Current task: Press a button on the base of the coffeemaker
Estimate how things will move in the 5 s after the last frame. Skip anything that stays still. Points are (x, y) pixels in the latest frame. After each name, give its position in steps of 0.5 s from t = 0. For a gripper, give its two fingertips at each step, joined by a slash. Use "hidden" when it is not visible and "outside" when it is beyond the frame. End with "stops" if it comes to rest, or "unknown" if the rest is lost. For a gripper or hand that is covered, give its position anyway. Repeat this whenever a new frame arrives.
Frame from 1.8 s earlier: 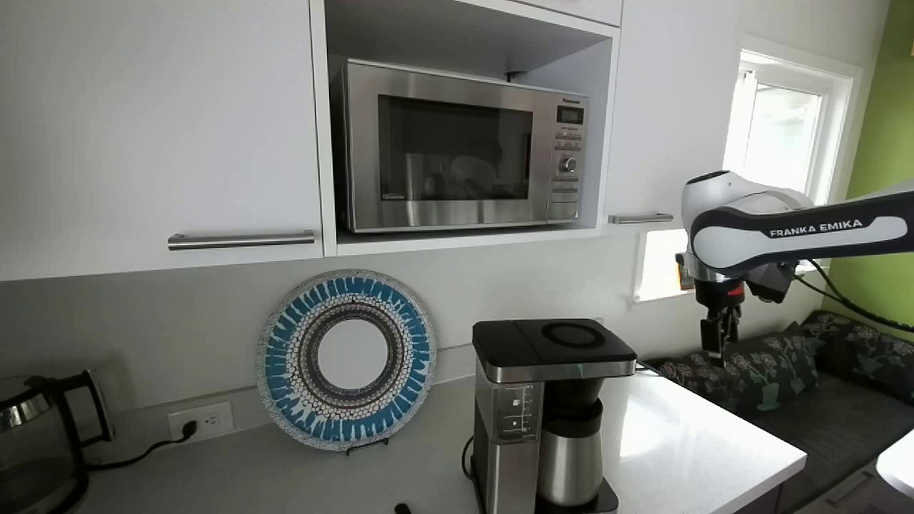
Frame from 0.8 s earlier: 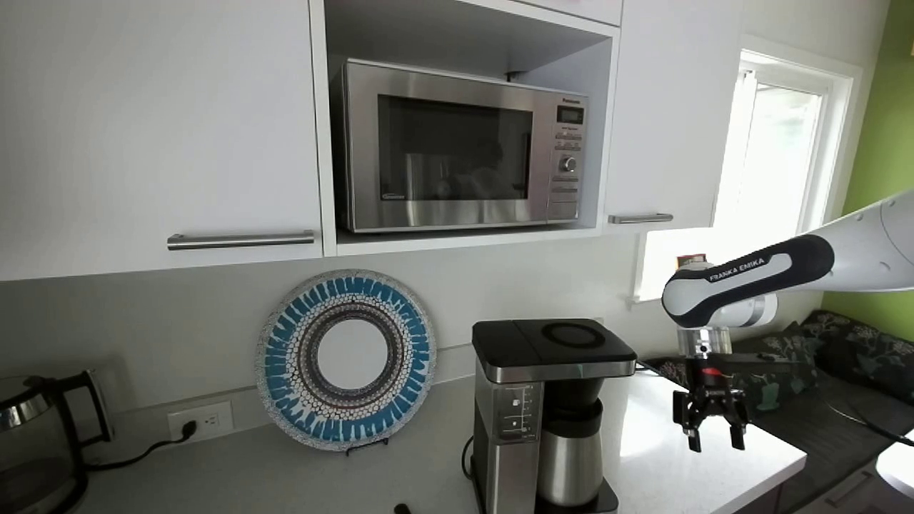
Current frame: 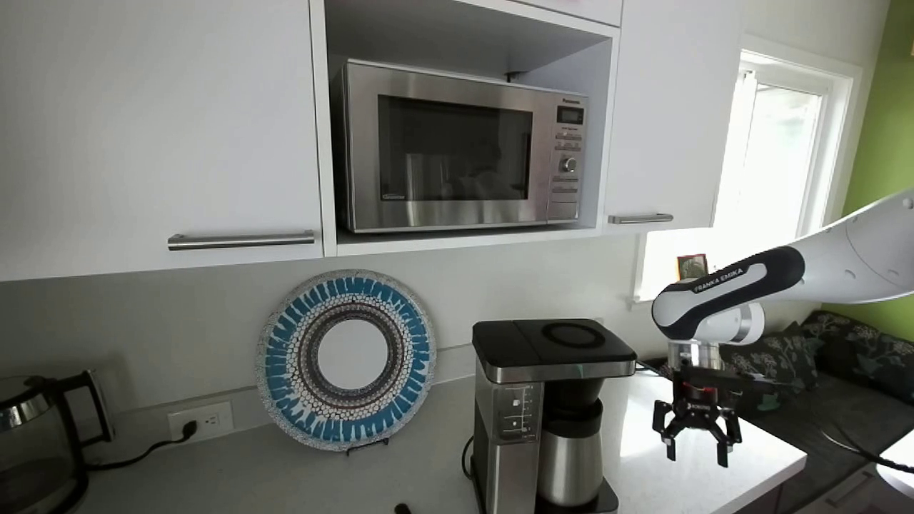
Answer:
gripper: (722, 464)/(675, 459) (686, 495)/(637, 475) (681, 496)/(632, 476) (681, 497)/(632, 476) (675, 497)/(628, 472) (667, 497)/(623, 471) (652, 501)/(617, 477) (631, 497)/(619, 488) (625, 493)/(625, 493) (625, 498)/(625, 498) (621, 501)/(621, 501)

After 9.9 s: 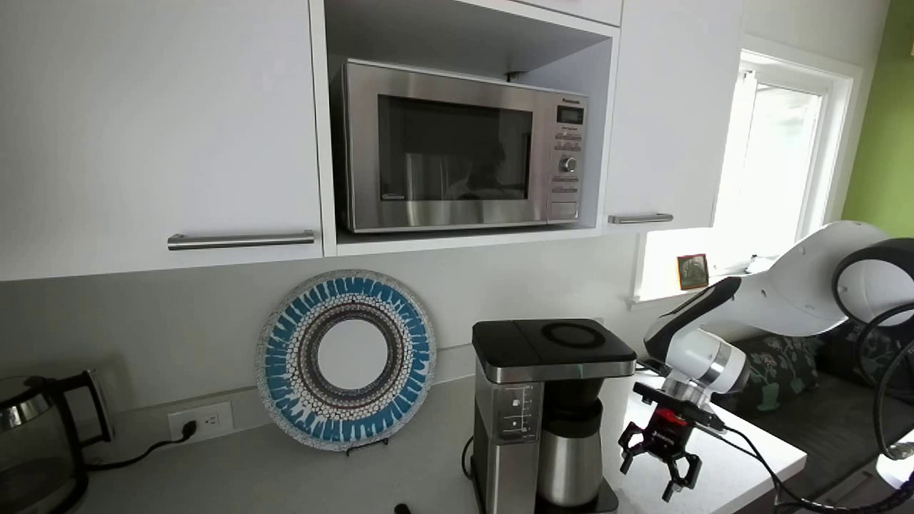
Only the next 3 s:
gripper: (663, 501)/(624, 476) (682, 476)/(638, 453) (700, 452)/(655, 433) (722, 431)/(674, 418) (743, 409)/(695, 400) (751, 384)/(706, 377) (757, 375)/(713, 368)

